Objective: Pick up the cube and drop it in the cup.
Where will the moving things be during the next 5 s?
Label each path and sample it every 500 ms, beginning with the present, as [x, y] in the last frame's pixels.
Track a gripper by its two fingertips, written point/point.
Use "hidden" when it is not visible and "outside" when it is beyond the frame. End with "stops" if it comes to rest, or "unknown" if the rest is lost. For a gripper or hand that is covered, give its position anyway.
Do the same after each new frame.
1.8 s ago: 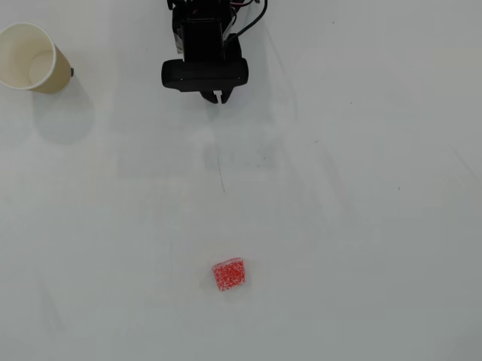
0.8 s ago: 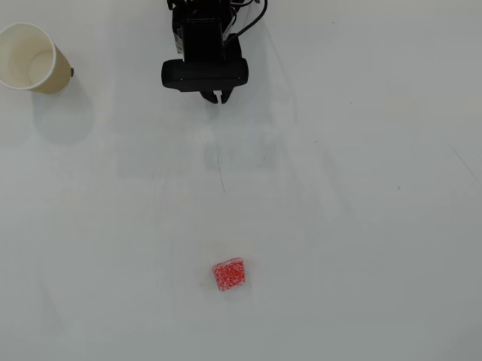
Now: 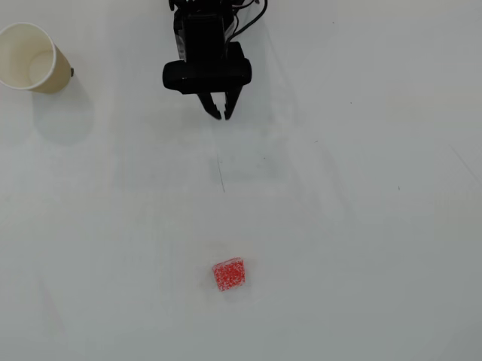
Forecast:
gripper: [224, 118]/[224, 118] [224, 139]/[224, 139] [228, 146]/[228, 146] [228, 147]/[228, 147] [228, 149]/[194, 154] [228, 147]/[177, 154] [231, 143]/[182, 152] [237, 165]/[187, 175] [251, 187]/[202, 200] [259, 212]/[211, 227] [261, 225]/[214, 239]

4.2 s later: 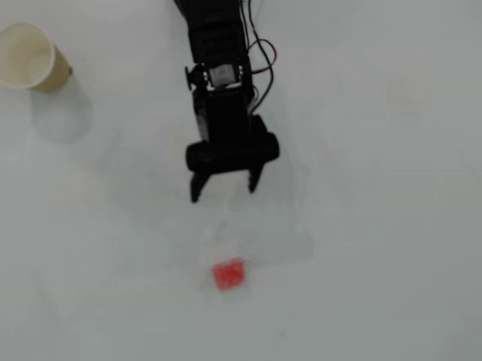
red speckled cube: [229, 274] [229, 274] [229, 274] [229, 274] [229, 274] [229, 274] [228, 274] [227, 275] [228, 276] [225, 276] [217, 276]
gripper: [251, 198]/[202, 212] [260, 218]/[212, 232] [261, 226]/[215, 240] [259, 237]/[214, 250] [261, 249]/[216, 261] [246, 265]/[201, 275] [242, 271]/[197, 280] [251, 272]/[206, 282] [254, 281]/[209, 292] [243, 285]/[197, 294] [230, 286]/[184, 293]

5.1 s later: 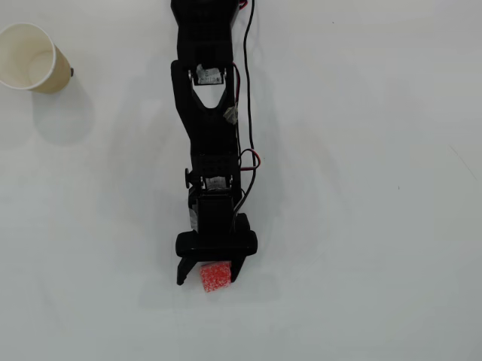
red speckled cube: [215, 276] [218, 277] [221, 278] [217, 263] [212, 249] [208, 235] [195, 203] [174, 173] [116, 142] [53, 90] [30, 43]
gripper: [230, 286]/[184, 293] [230, 288]/[198, 293] [230, 289]/[212, 292] [228, 289]/[211, 292] [225, 264]/[207, 267] [219, 252]/[200, 254] [202, 224]/[182, 225] [185, 197]/[164, 195] [124, 173]/[104, 166] [42, 111]/[26, 96] [9, 51]/outside

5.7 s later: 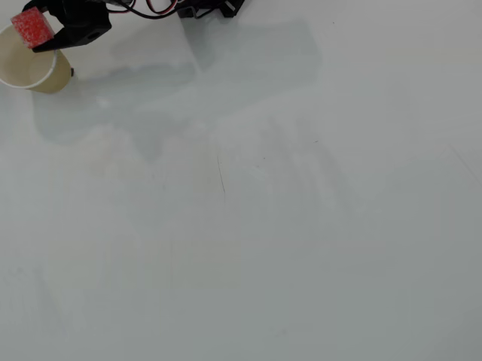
red speckled cube: [32, 28] [26, 33] [21, 39] [16, 44] [19, 47] [21, 51] [21, 52] [25, 56] [34, 64] stops
gripper: [28, 50]/[18, 32] [33, 58]/[23, 41] [29, 66]/[17, 49] [13, 68]/[1, 50] [19, 71]/[7, 54] [23, 71]/[12, 55] [25, 71]/[14, 55] [21, 72]/[3, 47] [23, 76]/outside [23, 75]/outside [21, 77]/[3, 53]

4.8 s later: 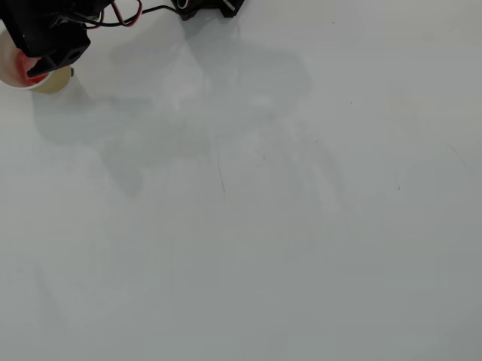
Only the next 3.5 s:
gripper: [23, 76]/outside [12, 77]/[12, 76] [25, 108]/[25, 108] [117, 141]/[117, 141] [188, 139]/[188, 139] [213, 125]/[213, 125] [217, 101]/[217, 101] [219, 101]/[219, 101]

